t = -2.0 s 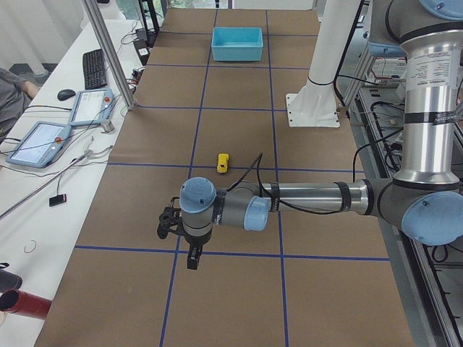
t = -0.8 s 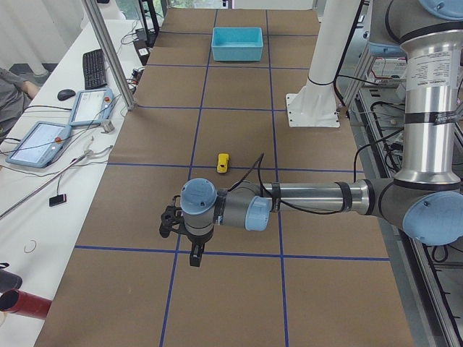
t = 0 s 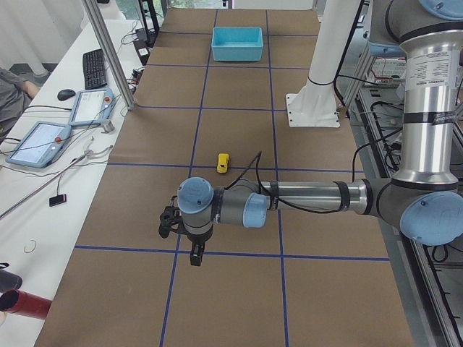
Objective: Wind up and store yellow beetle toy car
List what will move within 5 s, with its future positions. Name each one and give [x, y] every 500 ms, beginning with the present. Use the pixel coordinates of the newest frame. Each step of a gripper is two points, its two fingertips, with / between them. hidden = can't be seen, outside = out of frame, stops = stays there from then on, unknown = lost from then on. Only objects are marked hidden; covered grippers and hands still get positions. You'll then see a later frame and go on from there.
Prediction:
robot's left gripper: [198, 260]/[204, 234] [198, 258]/[204, 231] [197, 253]/[205, 227] [195, 234]/[205, 211] [192, 198]/[206, 181] [195, 165]/[212, 154] [206, 153]/[224, 145] [213, 147]/[231, 144] [215, 149]/[234, 149] [215, 152]/[234, 152] [213, 155]/[232, 154]

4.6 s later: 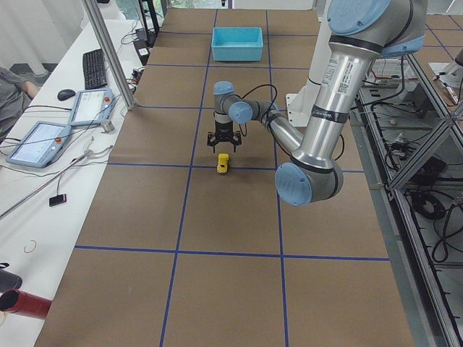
robot's left gripper: [215, 153]/[234, 153] [214, 155]/[232, 154] [214, 158]/[232, 157] [215, 160]/[232, 159] [219, 162]/[230, 161] [222, 158]/[224, 157] [216, 154]/[218, 154] [217, 155]/[219, 155] [220, 154]/[222, 154] [221, 156]/[223, 156] [221, 159]/[223, 159]

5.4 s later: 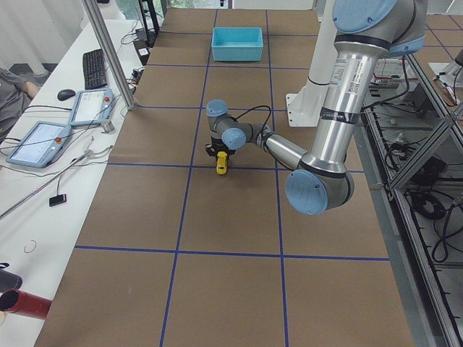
yellow beetle toy car: [221, 163] [223, 165] [224, 167] [225, 169] [225, 172] [225, 174] [225, 176] [225, 178] [226, 180] stops
robot's left gripper: [222, 161]/[224, 160] [223, 163]/[225, 163] [224, 164]/[225, 164] [225, 167]/[227, 167] [225, 169]/[227, 169] [226, 171]/[228, 171] [224, 173]/[226, 173] [226, 176]/[228, 175] [227, 178]/[229, 177] stops

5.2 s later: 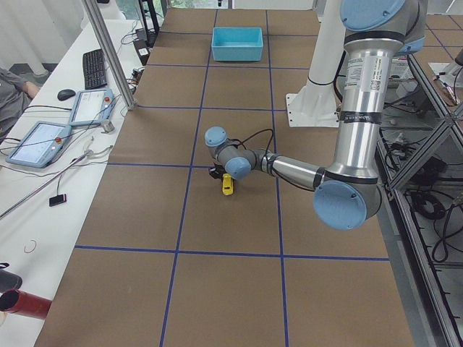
yellow beetle toy car: [227, 184] [227, 186] [227, 187] [227, 178] [229, 148] [229, 111] [229, 93] [228, 78] [228, 66] stops
robot's left gripper: [227, 181]/[229, 180] [228, 183]/[230, 182] [227, 185]/[229, 184] [226, 185]/[230, 184] [218, 184]/[237, 181] [215, 184]/[234, 180] [204, 187]/[223, 179] [192, 196]/[208, 183] [184, 212]/[197, 194] [184, 229]/[190, 206] [187, 244]/[190, 219]
robot's right gripper: [220, 9]/[222, 3] [220, 9]/[222, 3] [220, 9]/[221, 3] [220, 9]/[221, 3] [220, 9]/[221, 3] [220, 9]/[221, 3] [220, 9]/[221, 3] [220, 9]/[221, 3] [219, 9]/[220, 3] [216, 13]/[215, 7] [214, 19]/[212, 13]

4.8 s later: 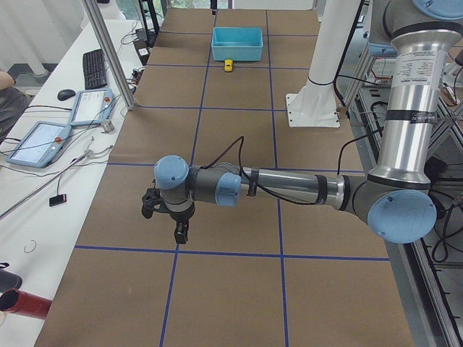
robot's left gripper: [185, 239]/[189, 214] [196, 255]/[197, 229] [202, 261]/[201, 234] stops
robot's right gripper: [214, 17]/[212, 11] [214, 27]/[210, 20] [214, 43]/[208, 36] [222, 49]/[212, 43] [236, 61]/[223, 57] [237, 63]/[223, 61] [236, 64]/[222, 62] [235, 67]/[222, 65] [236, 67]/[223, 65] [233, 68]/[226, 67] [232, 66]/[226, 65]

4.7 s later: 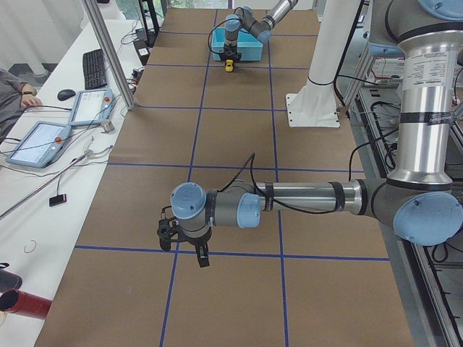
yellow beetle toy car: [229, 66] [231, 55] [233, 45] [234, 35] [236, 38] [236, 42] [236, 46] stops
robot's right gripper: [233, 68]/[226, 67] [232, 62]/[225, 61] [234, 46]/[227, 45] [238, 38]/[232, 38] [240, 43]/[233, 43] [240, 46]/[233, 45] [242, 39]/[230, 37] [241, 15]/[231, 11] [243, 4]/outside [240, 3]/outside [235, 2]/outside

